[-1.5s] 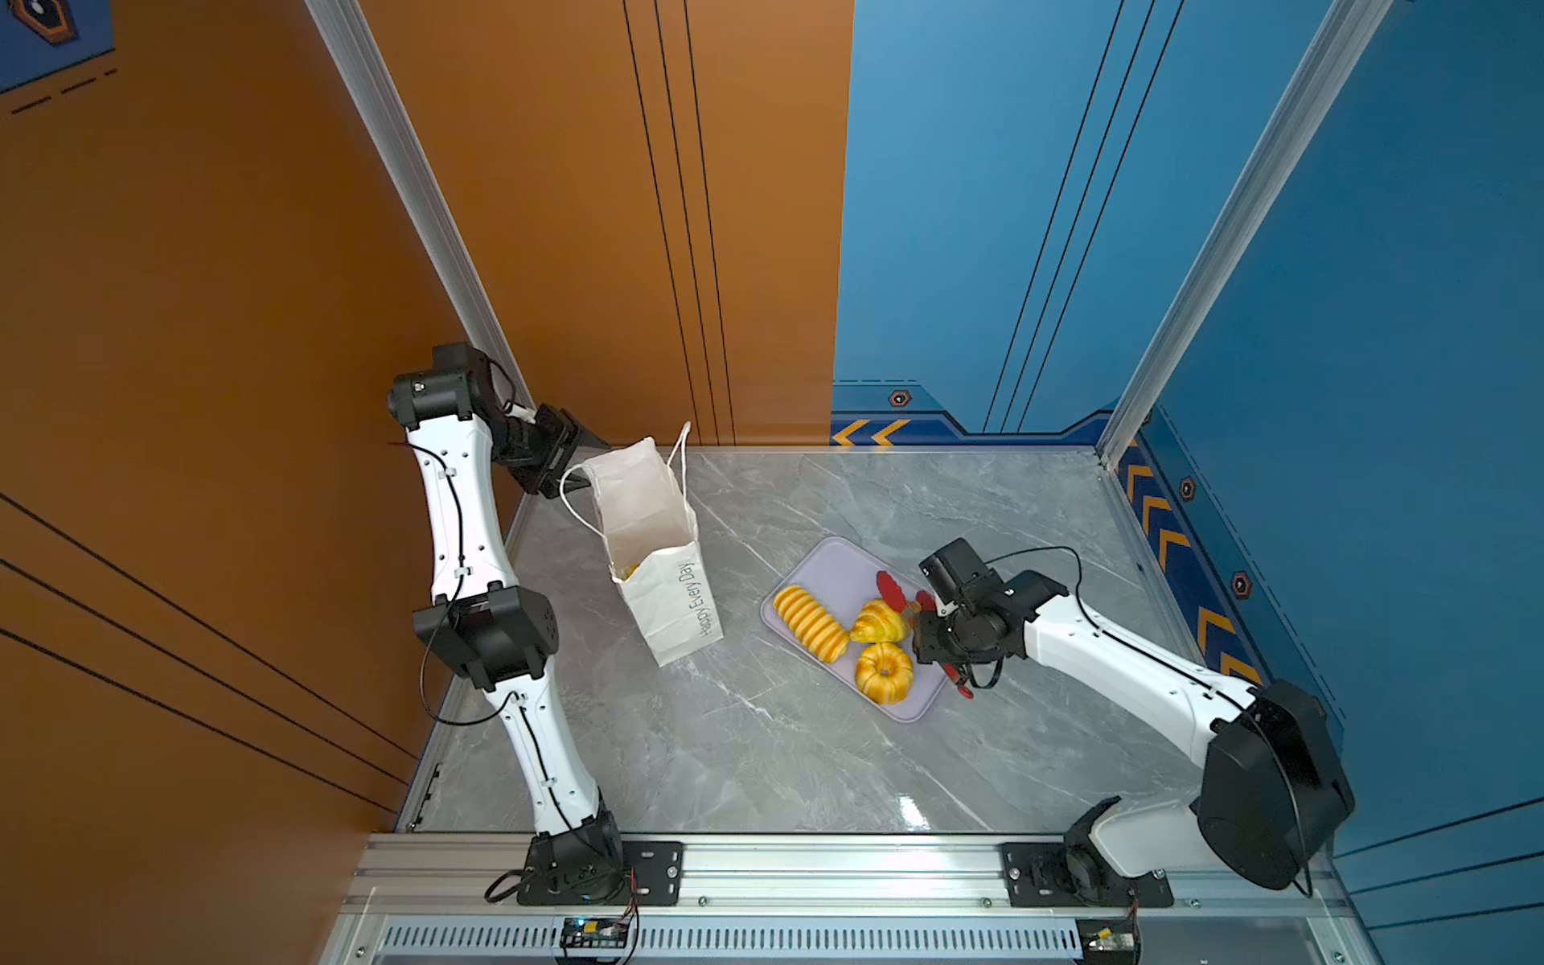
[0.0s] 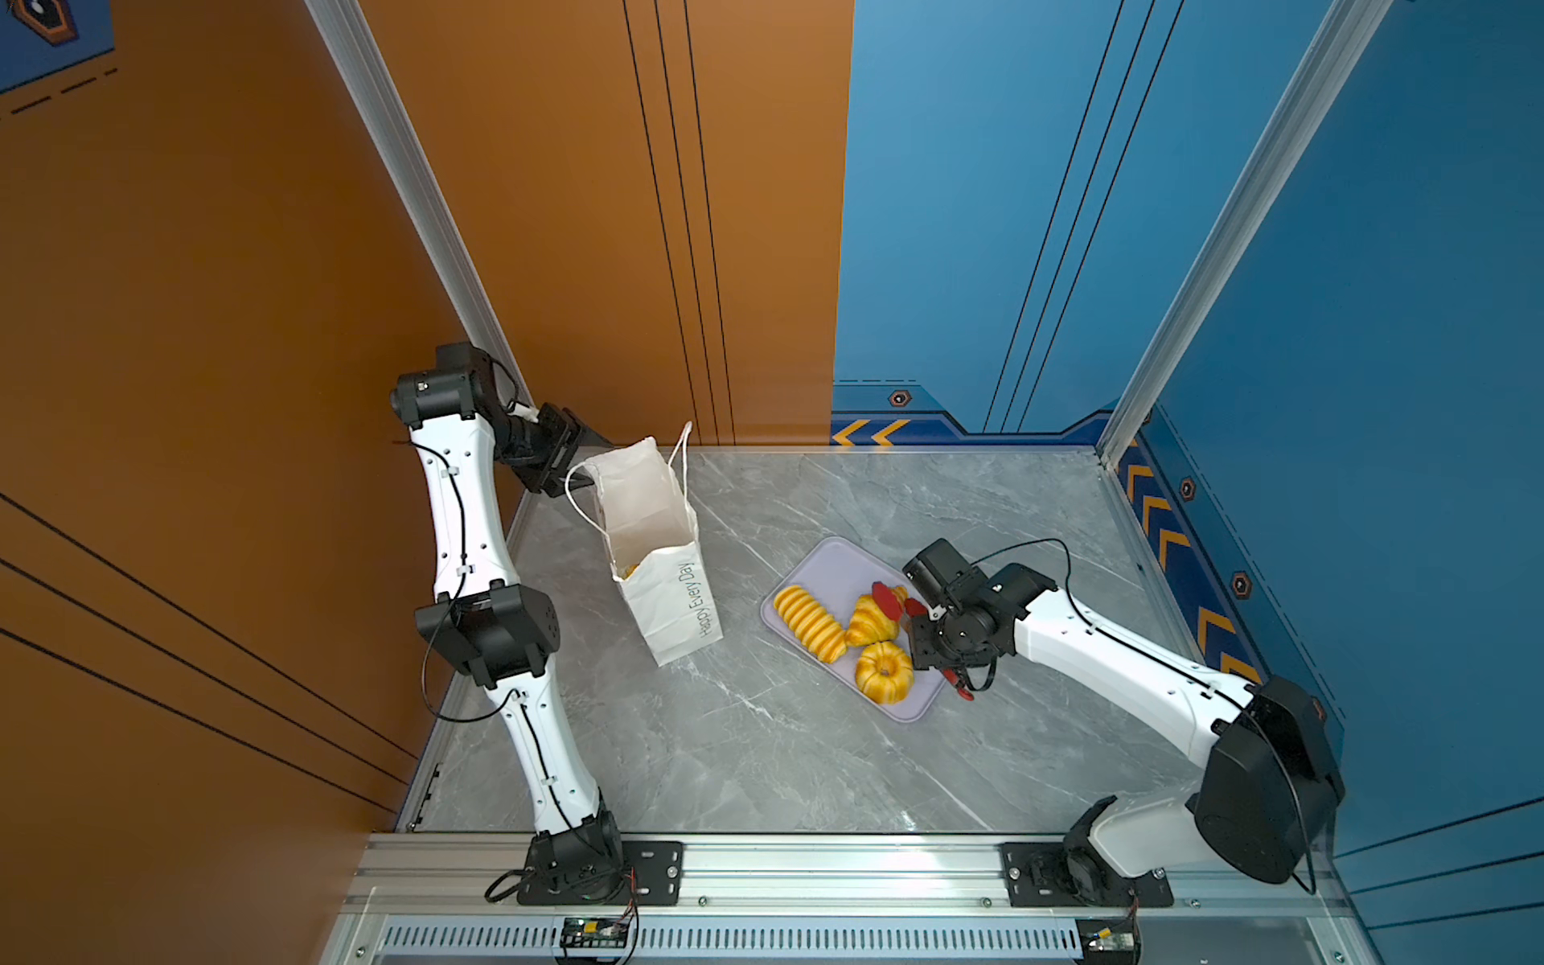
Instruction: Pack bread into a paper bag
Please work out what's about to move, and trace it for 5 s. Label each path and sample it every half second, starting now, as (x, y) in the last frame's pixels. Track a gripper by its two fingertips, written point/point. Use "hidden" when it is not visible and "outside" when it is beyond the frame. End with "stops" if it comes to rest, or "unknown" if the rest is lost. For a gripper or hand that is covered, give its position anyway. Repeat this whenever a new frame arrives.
red tongs: (922, 632) (922, 639) (922, 647) (916, 651) (901, 651) (901, 651) (895, 650) (888, 648) (888, 642) stops
robot's right gripper: (914, 655)/(948, 653) (905, 667)/(939, 665) (898, 652)/(943, 650) (896, 650)/(947, 648) (898, 667)/(959, 668) (898, 683)/(957, 685) (891, 685)/(947, 688) (879, 676)/(932, 680) (875, 660)/(932, 663) (873, 654)/(929, 659) (877, 652)/(910, 655)

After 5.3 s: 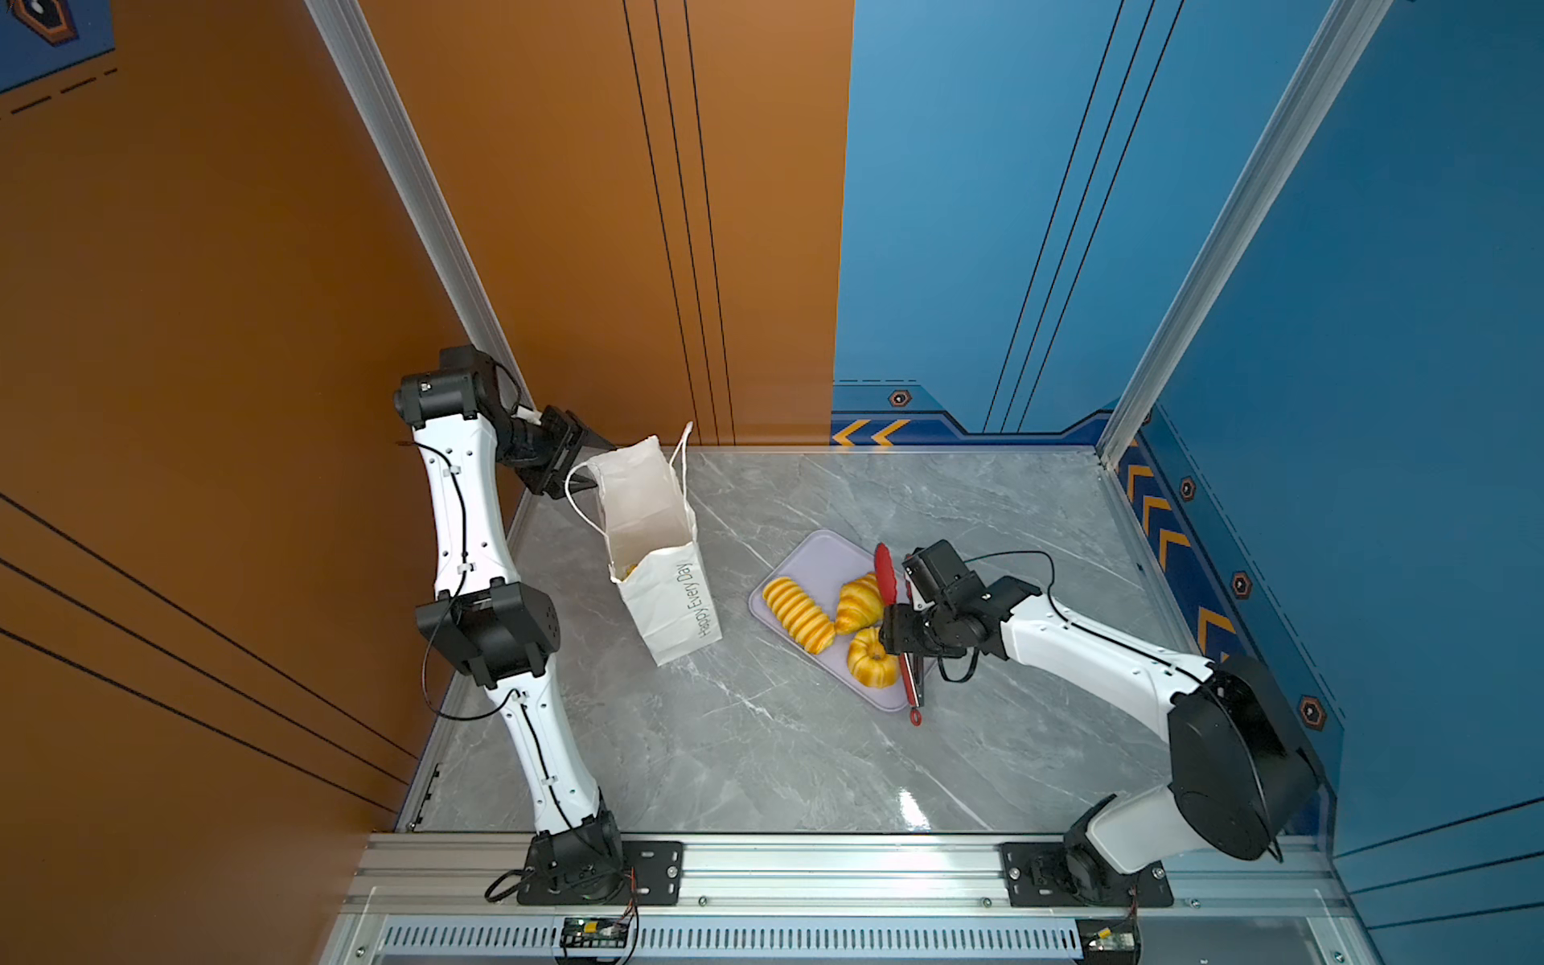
red tongs: (900, 622) (900, 619) (917, 612) (961, 599) (1007, 616) (991, 579) (978, 576) (965, 574) stops
robot's left gripper: (596, 482)/(615, 448) (596, 482)/(615, 448) (597, 482)/(615, 448) (601, 481)/(619, 447) (603, 475)/(621, 441) (606, 472)/(624, 439) (605, 473)/(623, 439) (595, 467)/(612, 433) (580, 459)/(600, 425) (574, 455)/(594, 422) (560, 468)/(595, 418)
robot's right gripper: (881, 637)/(919, 640) (882, 634)/(913, 636) (890, 632)/(908, 633) (934, 605)/(952, 607) (1000, 629)/(1019, 633) (986, 596)/(1002, 600) (963, 576)/(1017, 590) (973, 559)/(1029, 578) (976, 597)/(1030, 622) (954, 582)/(1003, 608) (961, 567)/(1011, 595)

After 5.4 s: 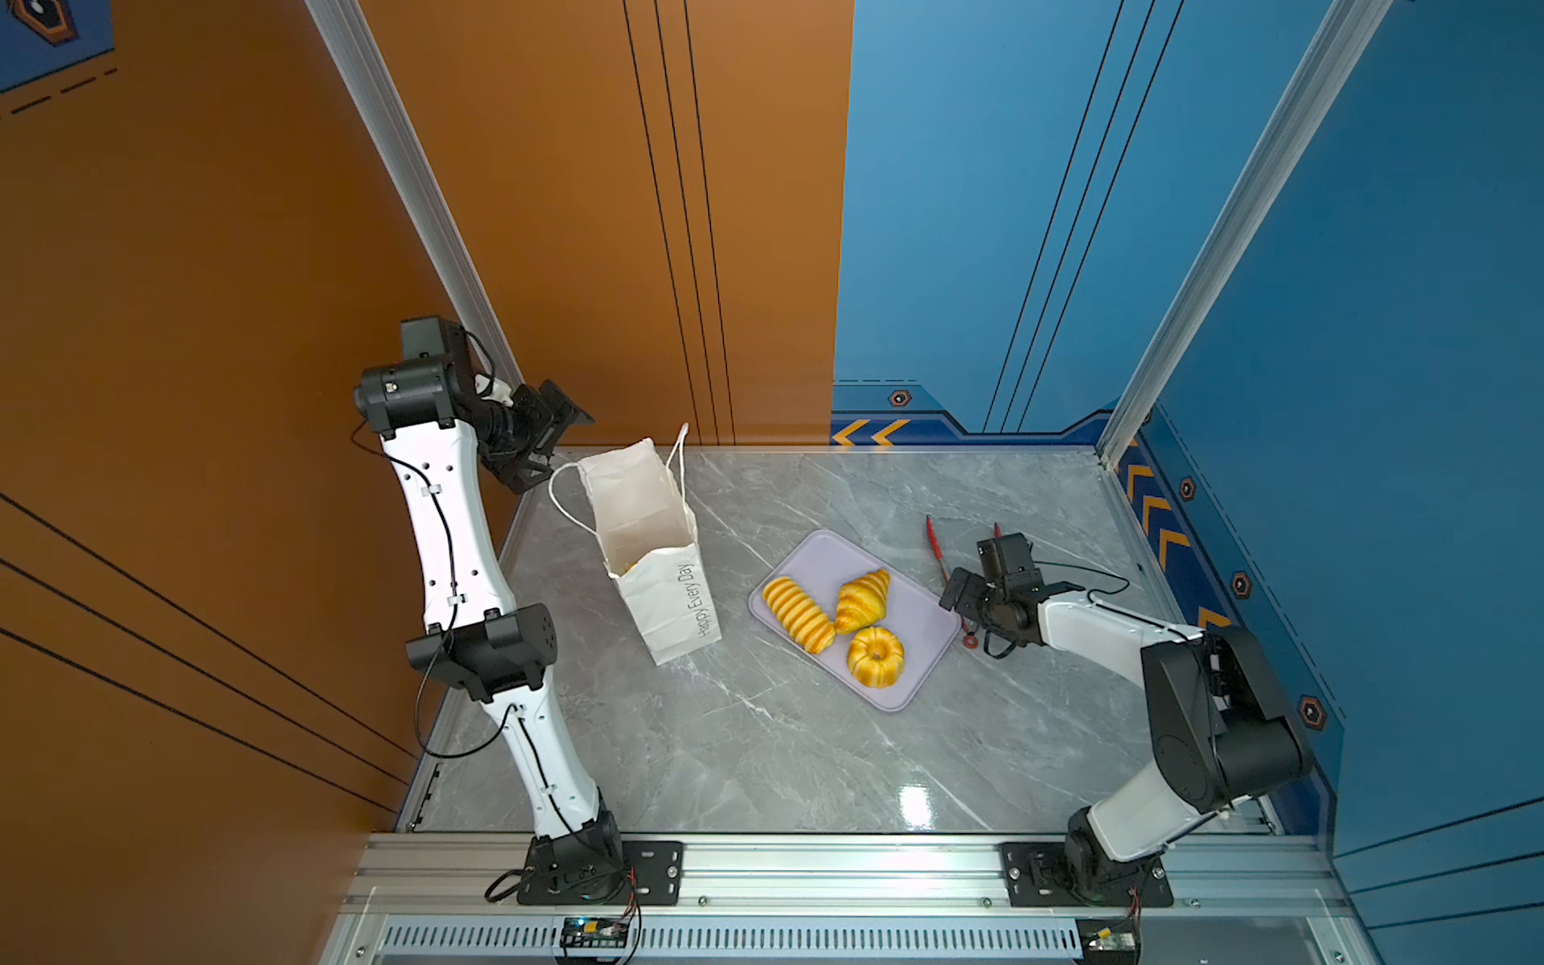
red tongs: (965, 574) (965, 574) (965, 574) (965, 574) (966, 571) (969, 568) (972, 581) (960, 596) (936, 598) (913, 606) (892, 611)
robot's right gripper: (948, 594)/(999, 619) (933, 584)/(986, 603) (939, 588)/(992, 606) (946, 589)/(987, 602) (945, 582)/(993, 598) (965, 581)/(982, 588) (972, 595)/(983, 598) (947, 615)/(958, 618) (923, 619)/(948, 623) (908, 615)/(939, 620) (878, 627)/(911, 631)

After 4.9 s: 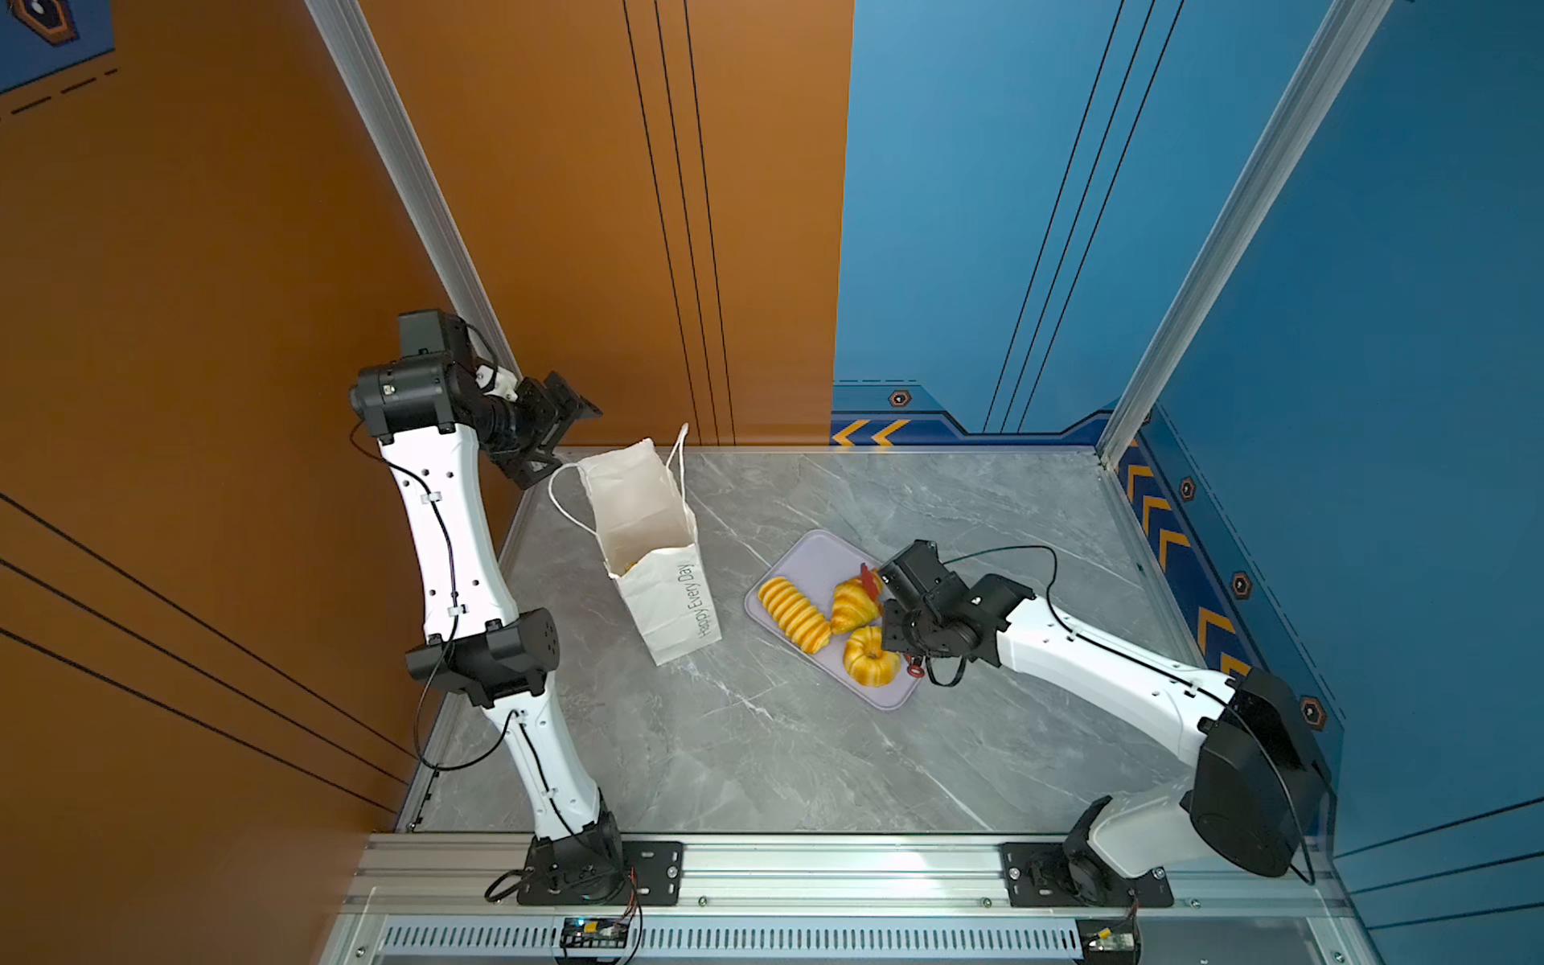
red tongs: (895, 613) (881, 603) (874, 614) (876, 627) (866, 590) (820, 560) (737, 552) (694, 535) (690, 509) (684, 509) (673, 520)
croissant: (856, 601) (856, 601) (856, 603) (859, 606) (838, 560) (774, 530) (676, 529) (641, 515) (642, 492) (637, 500) (625, 524)
robot's left gripper: (563, 462)/(599, 412) (565, 461)/(599, 412) (563, 461)/(597, 411) (564, 461)/(598, 410) (564, 460)/(598, 411) (565, 461)/(598, 411) (554, 468)/(586, 417) (553, 481)/(582, 432) (584, 482)/(601, 454) (591, 476)/(594, 470) (591, 474)/(593, 472)
robot's right gripper: (884, 629)/(914, 633) (870, 619)/(905, 624) (866, 631)/(905, 636) (868, 639)/(881, 641) (872, 617)/(884, 619) (830, 585)/(839, 585) (747, 591)/(754, 589) (696, 556)/(704, 555) (701, 525)/(710, 525) (692, 541)/(702, 540) (684, 549)/(706, 548)

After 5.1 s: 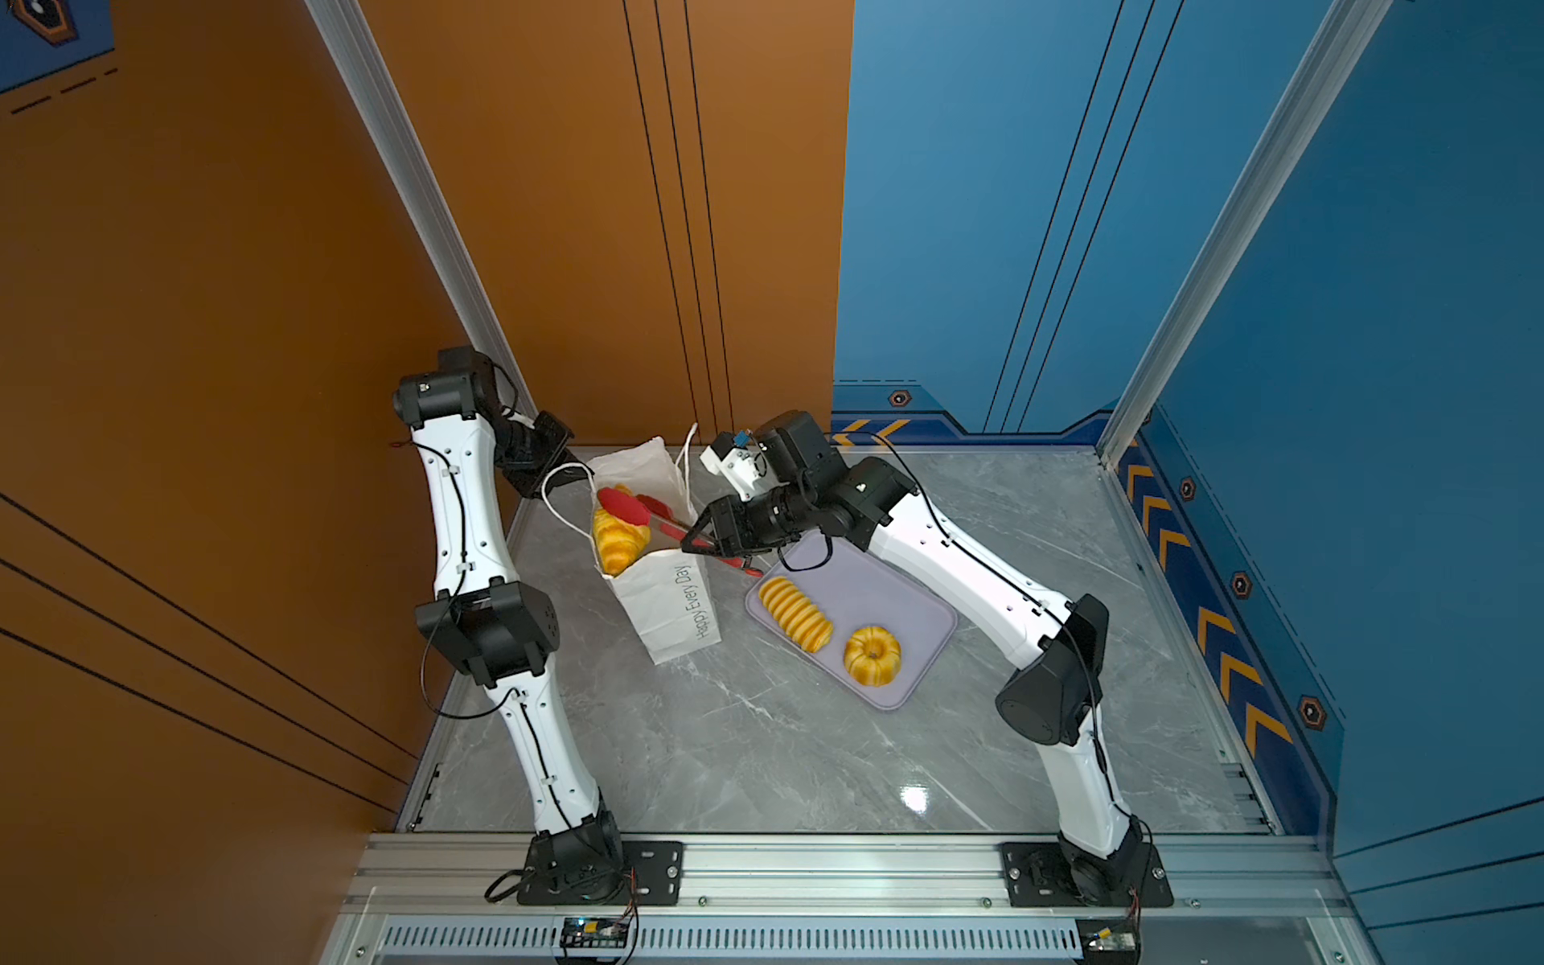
red tongs: (671, 524) (682, 500) (756, 530) (874, 598) (901, 642) (904, 669) (905, 670) (841, 633) (733, 569) (690, 528) (688, 516)
croissant: (622, 531) (643, 565) (647, 582) (647, 584) hidden hidden hidden hidden hidden hidden hidden
round ring-shaped bread: (871, 656) (871, 656) (871, 656) (871, 656) (871, 656) (873, 655) (883, 639) (793, 596) (678, 538) (643, 511) (644, 534)
robot's right gripper: (684, 547)/(704, 545) (700, 526)/(724, 521) (755, 556)/(781, 546) (882, 626)/(920, 613) (909, 665)/(949, 657) (893, 699)/(935, 689) (905, 695)/(917, 691) (857, 663)/(867, 657) (738, 598)/(747, 592) (709, 535)/(720, 531) (695, 553)/(724, 545)

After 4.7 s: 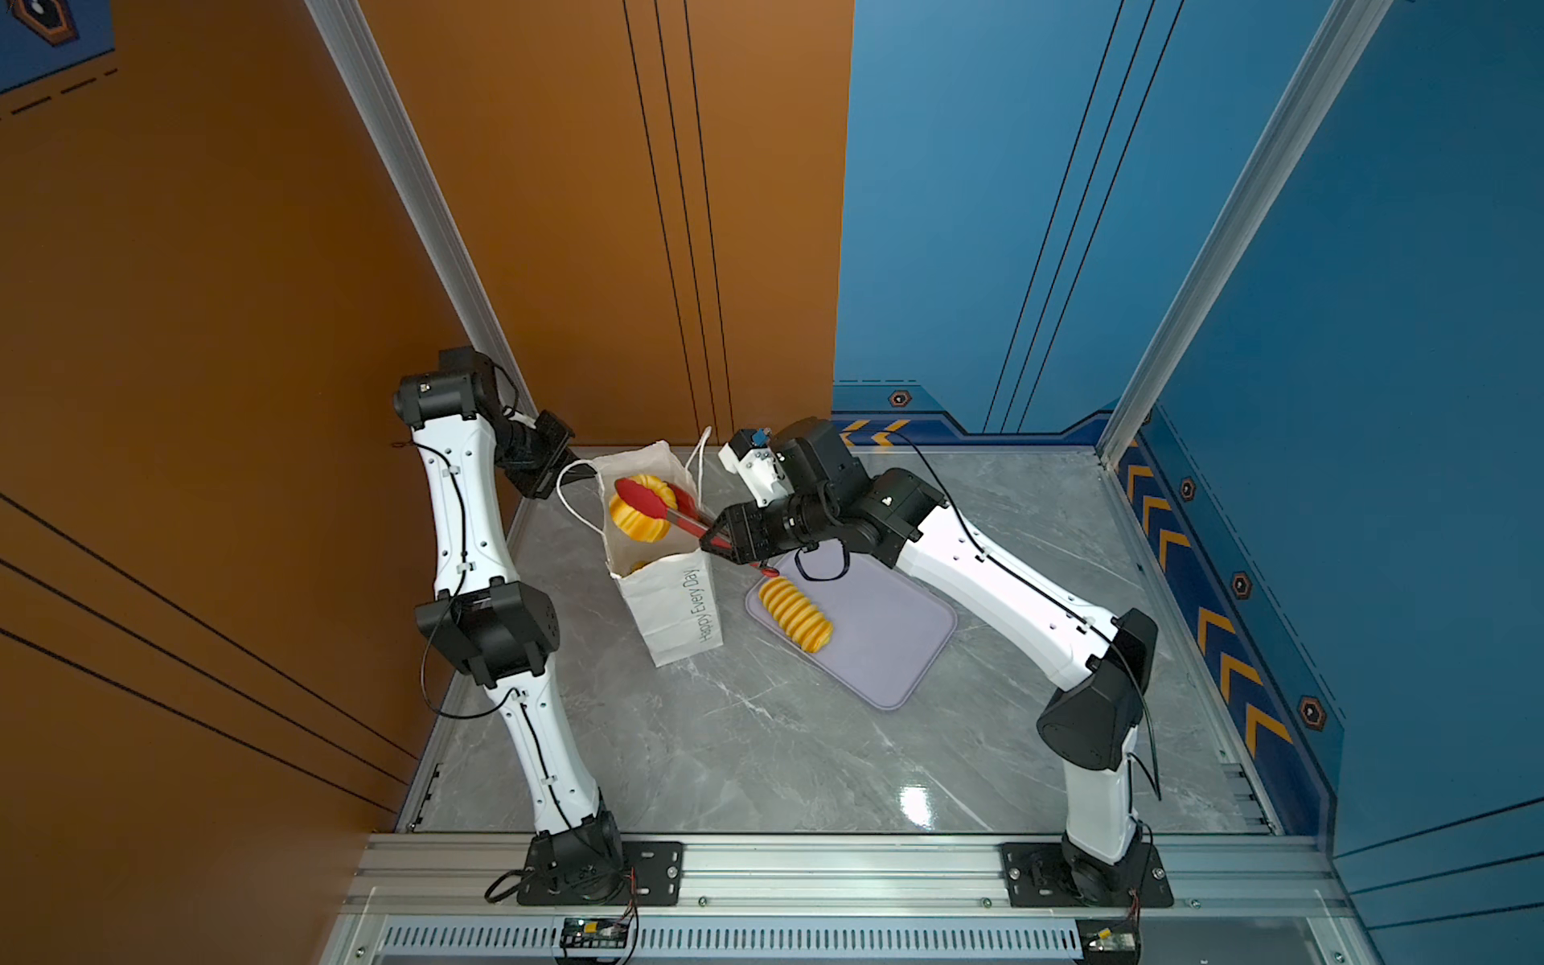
red tongs: (685, 519) (689, 515) (694, 531) (796, 584) (856, 628) (829, 637) (819, 633) (786, 613) (719, 560) (702, 539) (685, 545)
round ring-shaped bread: (642, 507) (645, 548) (648, 568) stops
long ridged bread: (796, 615) (796, 615) (796, 615) (796, 615) (796, 615) (792, 607) (781, 587) (735, 552) (674, 508) (658, 502) (632, 521)
robot's right gripper: (702, 544)/(726, 538) (698, 549)/(729, 539) (703, 552)/(734, 538) (809, 606)/(843, 586) (858, 652)/(891, 638) (828, 659)/(855, 647) (825, 657)/(837, 651) (808, 657)/(820, 646) (722, 592)/(734, 582) (716, 567)/(729, 560) (701, 576)/(729, 559)

